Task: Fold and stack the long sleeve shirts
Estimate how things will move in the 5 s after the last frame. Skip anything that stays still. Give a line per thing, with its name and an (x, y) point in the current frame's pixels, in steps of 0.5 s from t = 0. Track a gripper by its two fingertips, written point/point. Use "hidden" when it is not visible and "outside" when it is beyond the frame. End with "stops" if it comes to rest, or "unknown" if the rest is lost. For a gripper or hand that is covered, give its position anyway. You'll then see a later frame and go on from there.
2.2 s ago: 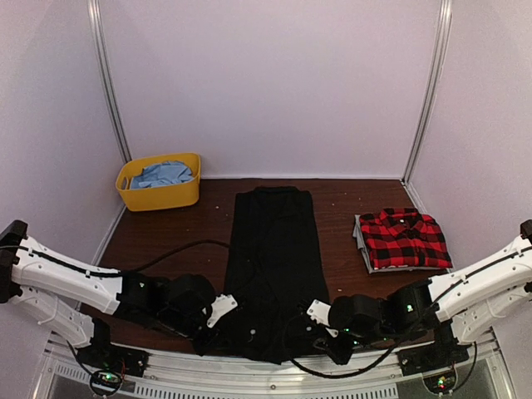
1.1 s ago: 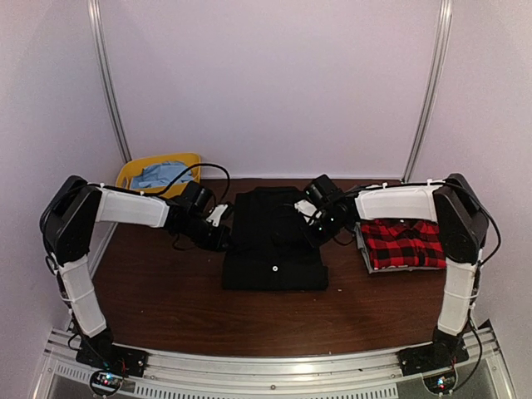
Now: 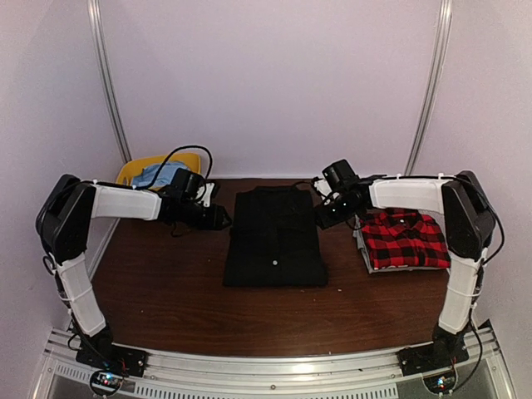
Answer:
black button-up shirt: (275, 239) (275, 239) (275, 239) (276, 241) (278, 248) (281, 251) (282, 252) (288, 259) (292, 268) (296, 278) (292, 286)
left gripper: (230, 225)/(231, 219) (243, 238)/(244, 230) (250, 241)/(250, 235) (243, 242)/(243, 236) (230, 254)/(230, 246) (217, 266)/(220, 259) (217, 270)/(220, 264) (226, 284)/(229, 279) (229, 308)/(231, 304) (232, 332)/(233, 329) (233, 341)/(234, 338)
right gripper: (319, 227)/(315, 219) (294, 243)/(291, 235) (294, 248)/(291, 243) (300, 257)/(298, 252) (303, 279)/(301, 274) (306, 305)/(303, 300) (310, 318)/(307, 314) (318, 323)/(314, 319) (325, 327)/(322, 324) (332, 332)/(330, 329) (336, 337)/(335, 334)

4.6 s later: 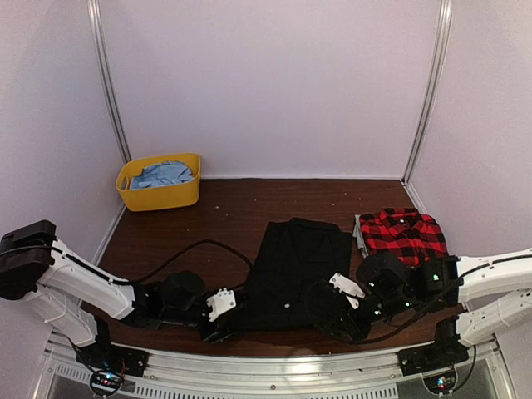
black button-up shirt: (296, 278) (291, 289) (286, 296) (283, 282) (281, 279) (281, 280) (281, 281) (279, 280) (276, 280) (273, 284) (267, 291)
left gripper: (232, 334)/(234, 331) (233, 343)/(234, 340) (233, 344)/(235, 340) (233, 280)/(234, 277) (243, 264)/(244, 261) (248, 264)/(250, 260) (248, 264)/(250, 261) (245, 263)/(247, 260) (235, 262)/(236, 259) (220, 271)/(222, 267) (206, 279)/(207, 276)
right gripper: (332, 332)/(331, 329) (337, 339)/(336, 335) (341, 339)/(340, 335) (337, 284)/(335, 281) (328, 265)/(326, 261) (320, 266)/(318, 261) (316, 275)/(313, 270) (317, 278)/(314, 274) (315, 287)/(313, 284) (300, 314)/(297, 311) (285, 333)/(283, 329)

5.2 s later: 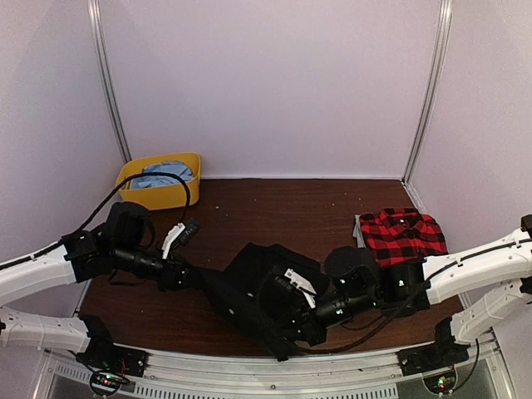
black button-up shirt: (263, 294) (263, 294) (270, 287) (271, 282) (271, 277) (272, 272) (273, 267) stops
left gripper: (199, 280)/(200, 277) (228, 262)/(230, 258) (247, 247)/(249, 244) (249, 244)/(251, 241) (251, 241)/(253, 238) (253, 238)/(254, 235) (252, 234)/(253, 231) (246, 226)/(249, 221) (245, 228)/(248, 220) (258, 252)/(260, 243) (265, 268)/(266, 259)
right gripper: (282, 334)/(279, 331) (301, 303)/(300, 300) (312, 278)/(310, 275) (315, 273)/(313, 270) (318, 268)/(317, 265) (321, 263)/(321, 260) (325, 260)/(324, 256) (327, 253)/(325, 249) (322, 250)/(318, 244) (309, 257)/(307, 250) (301, 263)/(301, 255)

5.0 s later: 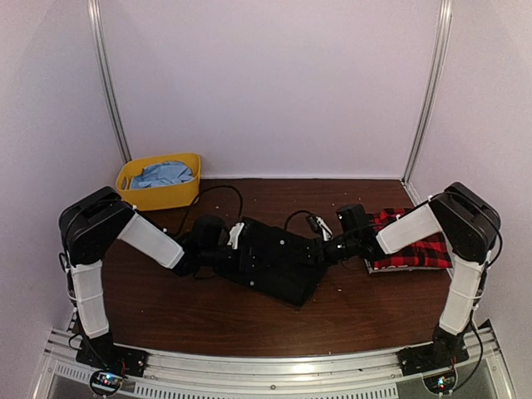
black button-up shirt: (273, 263) (273, 263) (273, 263) (272, 265) (268, 274) (271, 278) (300, 264) (351, 229) (329, 251) (286, 285) (283, 282)
left gripper: (264, 268)/(266, 259) (249, 254)/(249, 245) (234, 273)/(234, 264) (230, 287)/(231, 283) (233, 290)/(233, 286) (229, 286)/(229, 281) (214, 274)/(216, 262) (192, 262)/(197, 243) (192, 264)/(195, 245) (186, 263)/(187, 241) (186, 263)/(188, 242)
right gripper: (302, 263)/(301, 255) (288, 230)/(285, 224) (288, 234)/(285, 228) (282, 245)/(280, 242) (278, 257)/(276, 254) (280, 264)/(278, 260) (309, 248)/(307, 245) (352, 212)/(350, 208) (313, 243)/(310, 240) (251, 299)/(247, 297) (265, 294)/(256, 289)

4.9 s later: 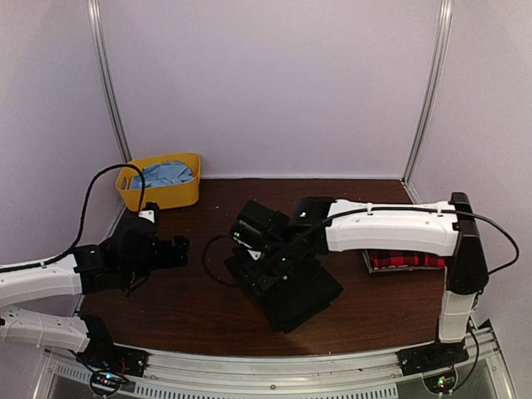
black button-up shirt: (283, 282) (283, 282) (283, 282) (283, 282) (283, 282) (268, 287) (257, 288) (257, 288) (256, 289) (263, 295) (257, 290)
left gripper: (186, 263)/(188, 241) (189, 267)/(191, 246) (194, 271)/(196, 250) (213, 278)/(214, 264) (231, 285)/(231, 278) (243, 271)/(243, 266) (227, 248)/(228, 235) (232, 274)/(231, 262) (221, 304)/(220, 296) (223, 302)/(223, 296) (224, 280)/(225, 273)
right gripper: (264, 293)/(256, 289) (267, 296)/(258, 291) (262, 307)/(254, 300) (291, 297)/(286, 290) (318, 290)/(314, 283) (290, 322)/(288, 317) (274, 338)/(270, 330) (283, 272)/(276, 263) (283, 262)/(279, 256) (295, 286)/(293, 281) (293, 306)/(290, 299)

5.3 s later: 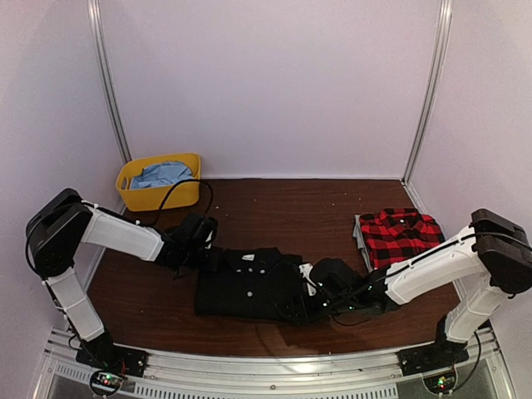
black button-up shirt: (249, 283) (249, 283) (249, 283) (249, 283) (249, 283) (249, 283) (249, 284) (250, 285) (264, 266) (312, 227) (357, 221)
red and black plaid shirt: (404, 239) (404, 239) (404, 239) (386, 240) (359, 241) stops
folded grey shirt: (401, 244) (401, 244) (401, 244) (382, 245) (355, 246) stops
left gripper: (223, 265)/(224, 257) (211, 245)/(217, 229) (207, 249)/(212, 233) (205, 261)/(209, 246) (203, 272)/(205, 256) (205, 275)/(206, 265) (206, 281)/(207, 275) (210, 283)/(210, 279) (225, 262)/(225, 257) (275, 223)/(275, 219) (322, 220)/(322, 216)
right gripper: (285, 315)/(282, 307) (339, 248)/(335, 231) (363, 240)/(360, 229) (338, 248)/(336, 240) (307, 254)/(305, 245) (290, 268)/(288, 257) (290, 279)/(289, 273) (288, 281)/(287, 277) (304, 261)/(303, 257) (350, 218)/(349, 214) (389, 207)/(388, 203)

